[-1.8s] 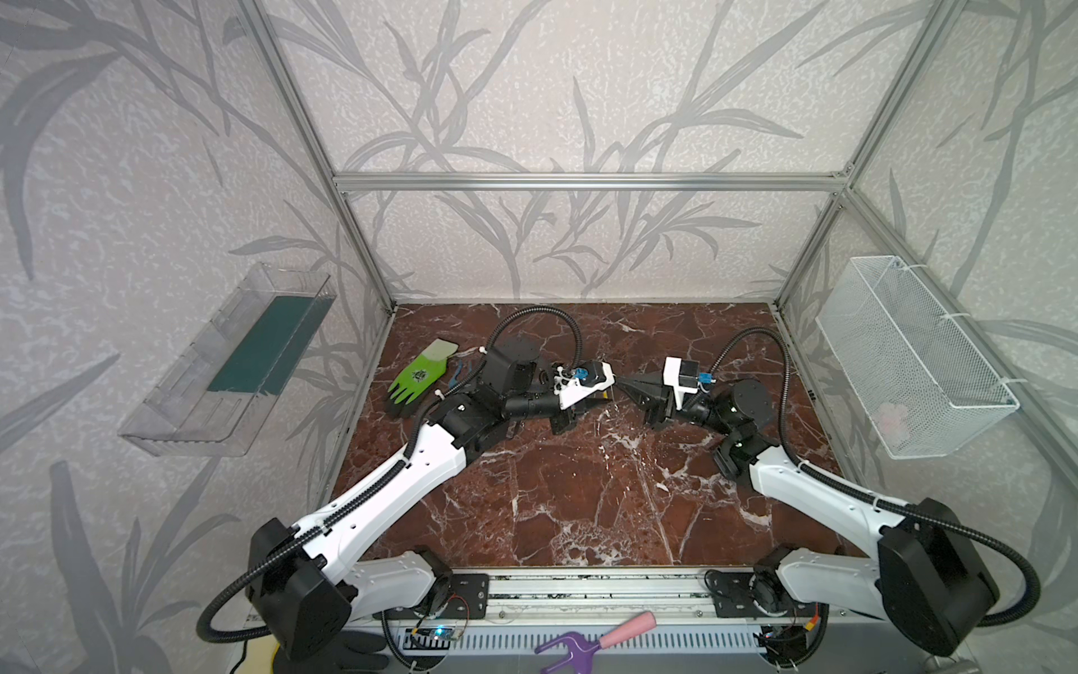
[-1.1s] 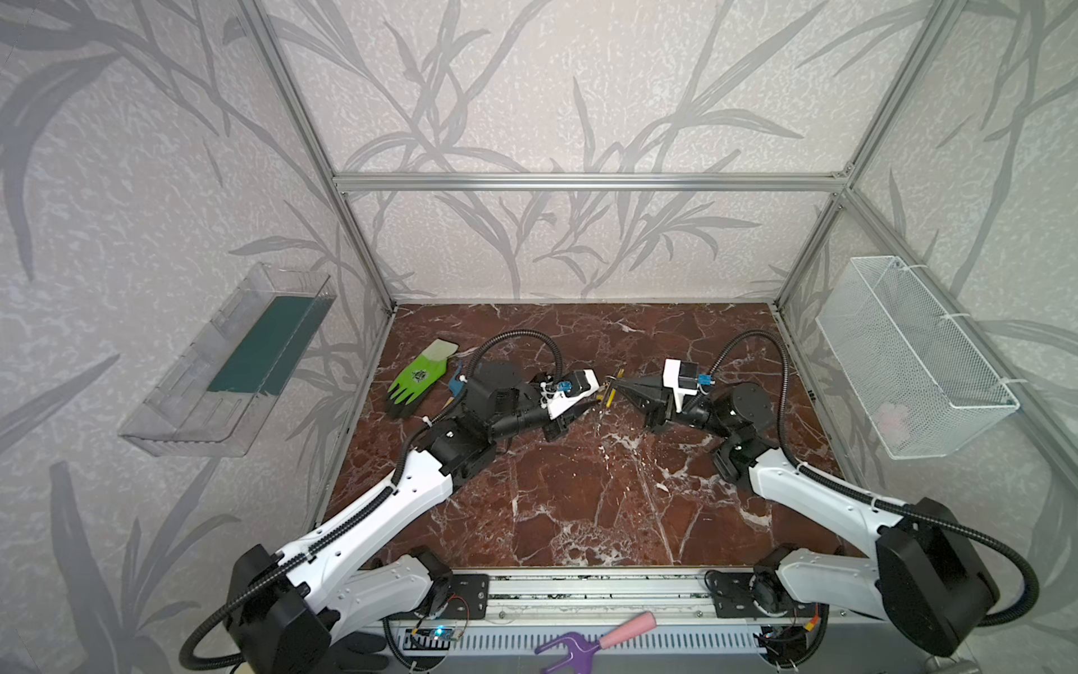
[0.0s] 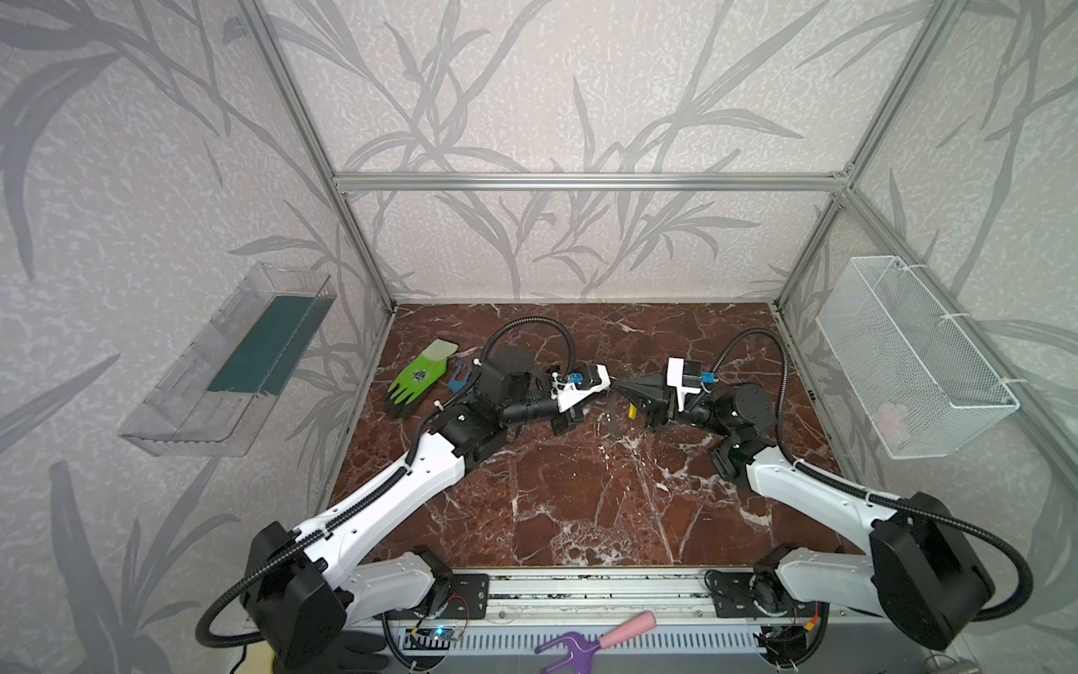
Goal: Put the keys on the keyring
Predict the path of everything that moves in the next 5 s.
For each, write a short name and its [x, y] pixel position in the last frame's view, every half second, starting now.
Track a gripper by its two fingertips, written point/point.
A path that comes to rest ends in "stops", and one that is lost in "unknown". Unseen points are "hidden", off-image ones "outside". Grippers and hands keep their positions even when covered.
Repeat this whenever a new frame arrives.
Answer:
large metal keyring with yellow grip: [623, 401] [627, 406] [628, 409] [617, 409] [610, 423] [604, 437] [632, 433] [663, 426] [636, 430] [621, 426] [616, 424]
left gripper: [606, 391]/[608, 394] [611, 393]/[612, 397] [614, 395]/[614, 400] [609, 398]/[609, 403] [608, 409]/[607, 414] [607, 420]/[605, 425] [627, 420]/[625, 425] [646, 420]/[644, 425] [616, 433]/[615, 438] [602, 431]/[599, 437] [597, 420]/[590, 431]
right gripper: [611, 381]/[611, 388] [615, 381]/[615, 388] [618, 382]/[618, 390] [622, 390]/[622, 396] [633, 400]/[631, 408] [644, 410]/[641, 419] [669, 407]/[667, 417] [690, 399]/[691, 413] [676, 401]/[679, 415] [671, 403]/[675, 416] [667, 404]/[672, 417]

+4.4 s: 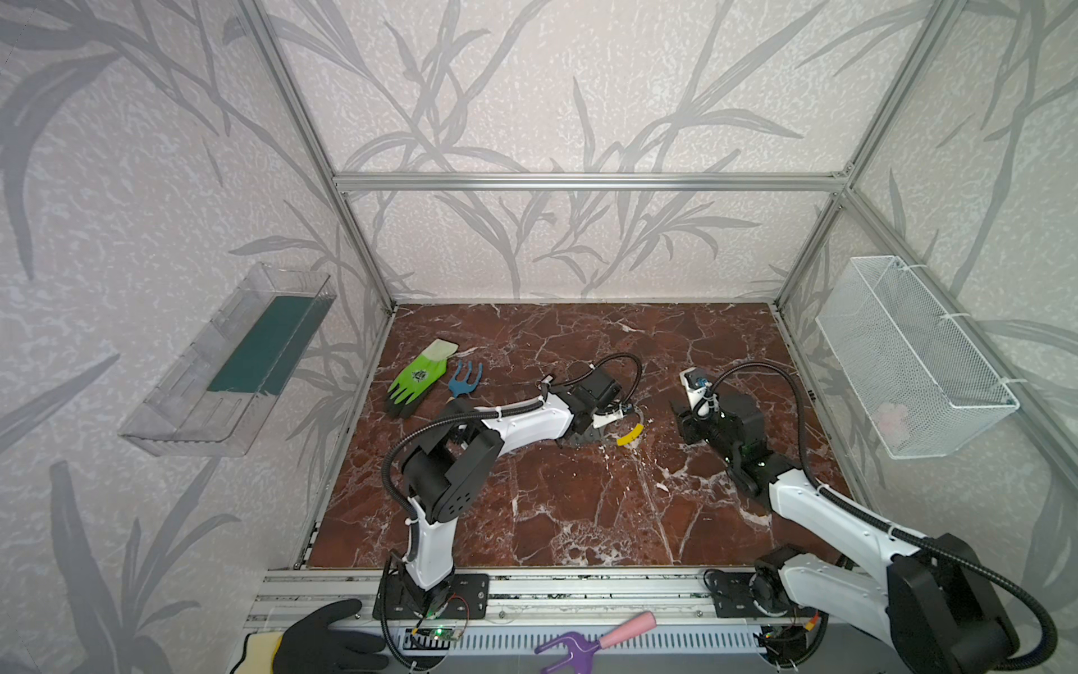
left gripper: [603, 433]/[601, 438] [598, 423]/[592, 432] [584, 401]/[576, 412] [567, 372]/[560, 383] [566, 364]/[559, 376] [564, 366]/[557, 377] stops
right gripper: [672, 403]/[675, 416] [668, 404]/[672, 417] [656, 398]/[660, 412] [640, 392]/[643, 405] [621, 412]/[625, 425] [604, 433]/[610, 443] stops

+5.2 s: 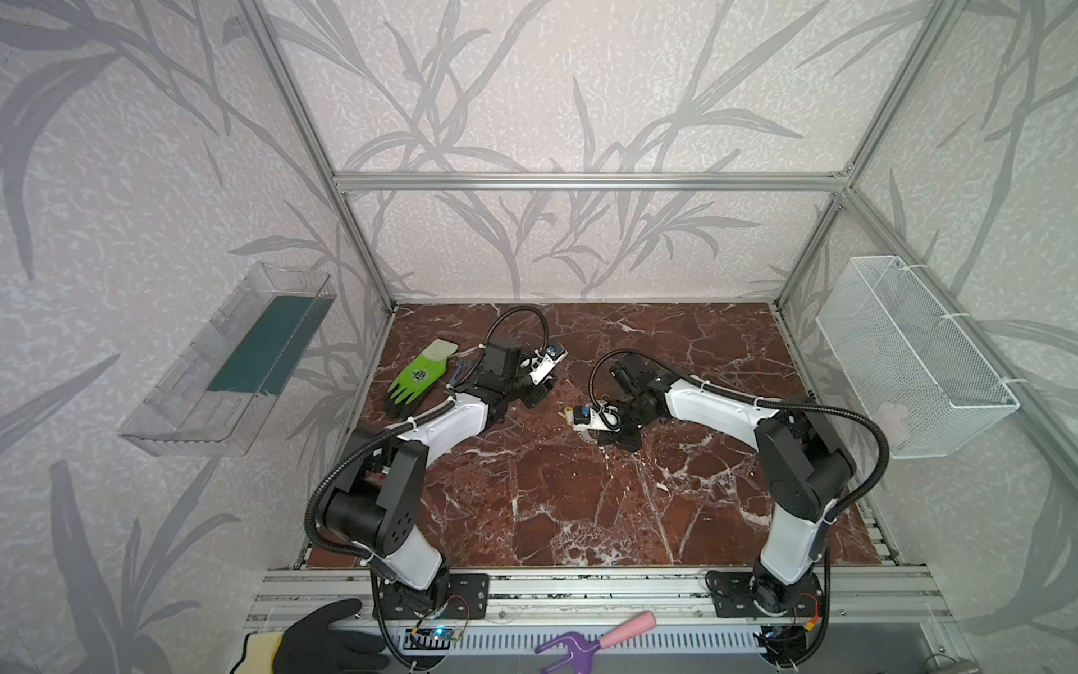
large metal keyring with yellow grip: [600, 425] [597, 420] [595, 415] [595, 417] [596, 420] [592, 413] [584, 399] [578, 387] stops
key with pale yellow tag: [571, 415] [581, 431] [591, 448] [593, 453] [595, 458] [589, 450] [577, 433] [567, 420] [567, 421] [569, 426] [573, 430]
left gripper: [559, 376]/[552, 388] [574, 397]/[571, 408] [590, 418]/[590, 428] [591, 417]/[591, 427] [592, 416]/[592, 427] [585, 410]/[586, 420] [573, 399]/[575, 408] [564, 386]/[567, 394] [570, 367]/[572, 377] [574, 384]/[574, 389] [576, 382]/[576, 388]
right gripper: [600, 438]/[603, 441] [601, 426]/[603, 431] [603, 415]/[603, 420] [602, 417]/[602, 422] [602, 420]/[602, 425] [597, 412]/[597, 417] [589, 395]/[589, 400] [583, 382]/[583, 387] stops

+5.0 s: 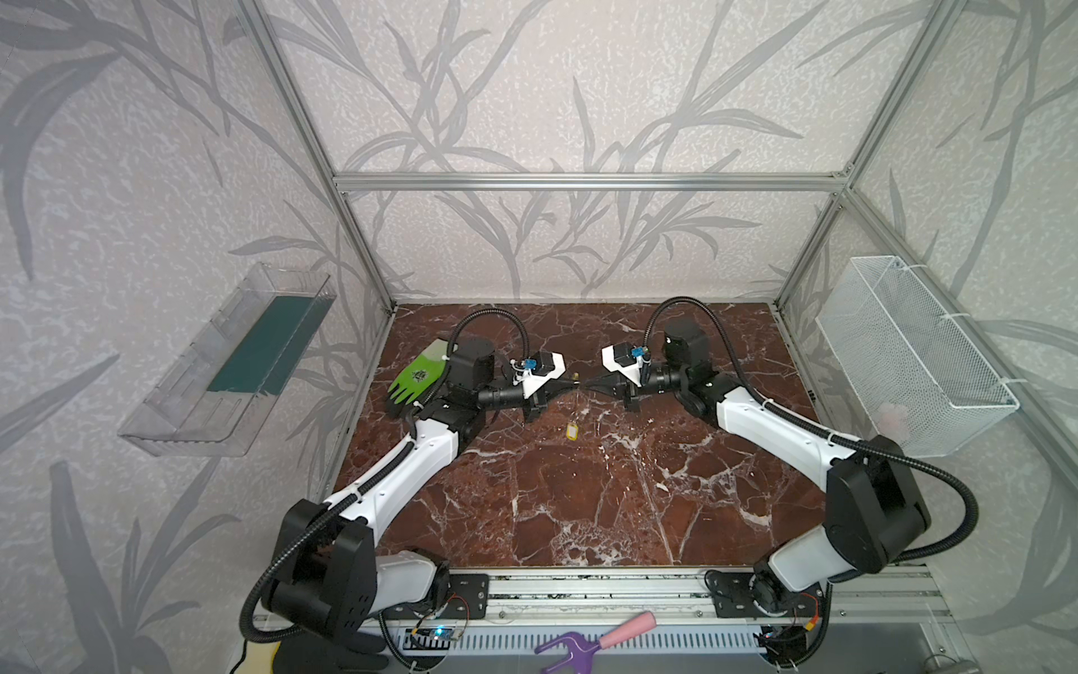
key with pale yellow tag: [573, 430] [574, 413] [581, 418] [579, 422] [575, 424] [574, 425] [569, 426] [569, 425] [582, 406] stops
left gripper: [576, 382]/[576, 388] [579, 369]/[579, 374] [582, 373]/[582, 378] [582, 376]/[582, 381] [580, 380]/[580, 385] [579, 381]/[579, 386] [576, 382]/[576, 388] [574, 381]/[574, 386] [572, 371]/[573, 376] [576, 361]/[576, 366] [574, 362]/[576, 367]
right gripper: [583, 384]/[583, 389] [590, 374]/[590, 379] [585, 376]/[585, 381] [586, 378]/[586, 383] [583, 380]/[583, 385] [583, 381]/[583, 386] [579, 382]/[579, 388] [579, 382]/[579, 388] [580, 366]/[580, 371] stops

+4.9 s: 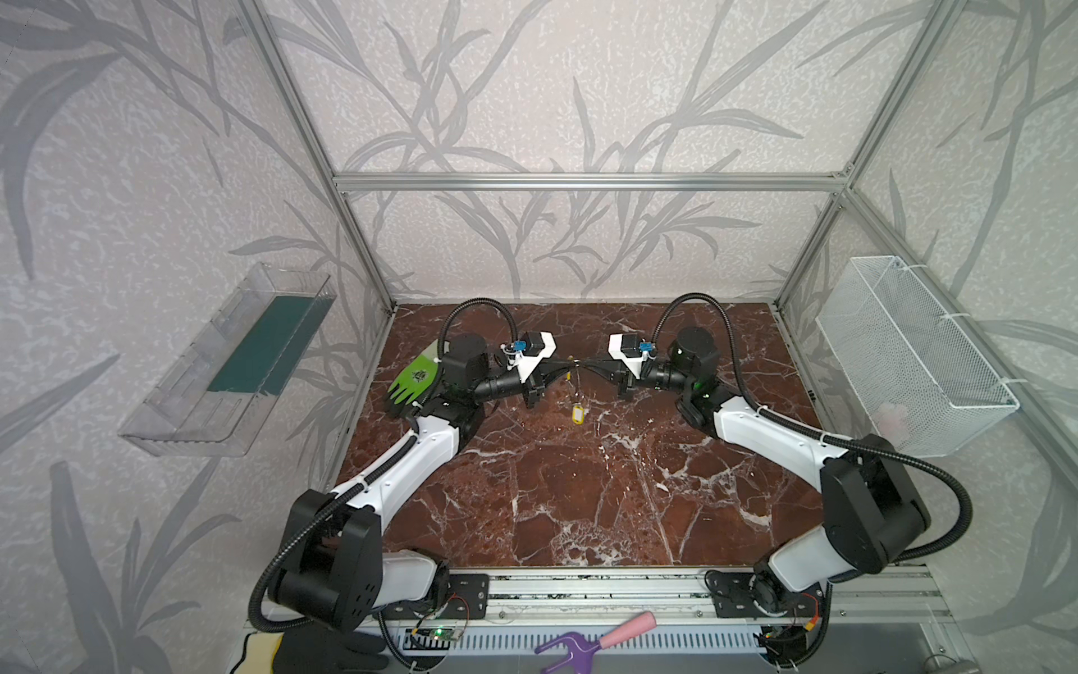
large metal keyring with yellow grip: [576, 376] [576, 376] [576, 376] [576, 376] [577, 376] [580, 377] [580, 377] [579, 376] [567, 372] [554, 374] [542, 379]
key with pale yellow tag: [578, 411] [579, 411] [580, 410] [581, 409] [579, 411] [586, 411] [582, 412] [581, 411] [566, 404] [557, 403] [550, 403]
left gripper: [574, 361]/[576, 366] [574, 367]/[575, 372] [573, 374]/[574, 379] [573, 381]/[573, 386] [573, 381]/[573, 386] [574, 381]/[574, 386] [574, 381]/[574, 386] [574, 378]/[574, 383] [562, 373]/[564, 378] [549, 378]/[551, 383] [536, 384]/[538, 389]
right gripper: [581, 361]/[581, 366] [581, 363]/[581, 368] [580, 365]/[580, 370] [579, 367]/[579, 372] [581, 367]/[581, 372] [582, 366]/[582, 372] [583, 366]/[583, 374] [583, 364]/[583, 374] [589, 360]/[587, 373] [574, 366]/[573, 378] [552, 374]/[554, 384]

